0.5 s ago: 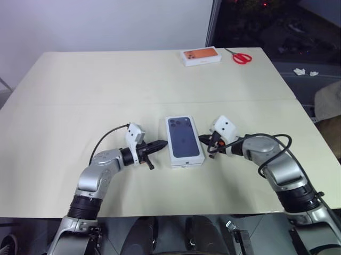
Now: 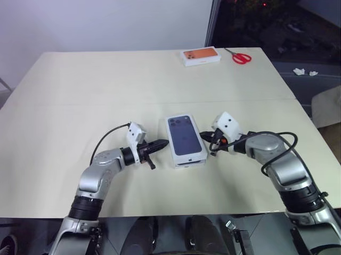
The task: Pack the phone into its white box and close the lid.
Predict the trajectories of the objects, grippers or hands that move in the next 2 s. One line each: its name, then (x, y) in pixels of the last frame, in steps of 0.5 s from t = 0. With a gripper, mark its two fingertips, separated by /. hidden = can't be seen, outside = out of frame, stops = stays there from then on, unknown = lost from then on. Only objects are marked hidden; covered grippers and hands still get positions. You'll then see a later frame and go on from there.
left gripper: (169, 141)/(169, 142) (170, 144)/(169, 145) (166, 146)/(166, 147) (170, 128)/(170, 129) (169, 148)/(169, 149)
right gripper: (199, 133)/(200, 134) (200, 139)/(201, 140) (197, 145)/(198, 146) (196, 122)/(196, 123) (193, 146)/(193, 147)

